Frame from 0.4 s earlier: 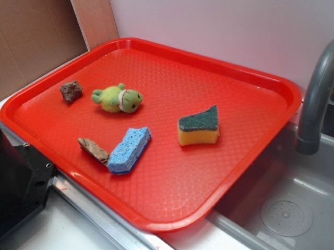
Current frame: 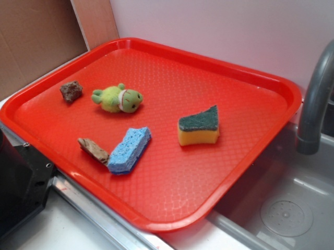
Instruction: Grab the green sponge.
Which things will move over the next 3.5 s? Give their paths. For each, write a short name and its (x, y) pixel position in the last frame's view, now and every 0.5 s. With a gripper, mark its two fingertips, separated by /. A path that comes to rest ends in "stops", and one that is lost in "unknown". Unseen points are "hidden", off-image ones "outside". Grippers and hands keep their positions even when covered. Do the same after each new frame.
green and yellow sponge: (199, 128) (199, 128) (199, 128) (199, 128) (202, 130) (196, 119) (156, 69) (103, 16)
robot's right gripper: outside outside/(69, 9) (138, 42)/(160, 63) (176, 96)/(191, 123) (190, 128)/(206, 158) (198, 130)/(210, 148) (150, 76)/(163, 89) (85, 19)/(104, 23)

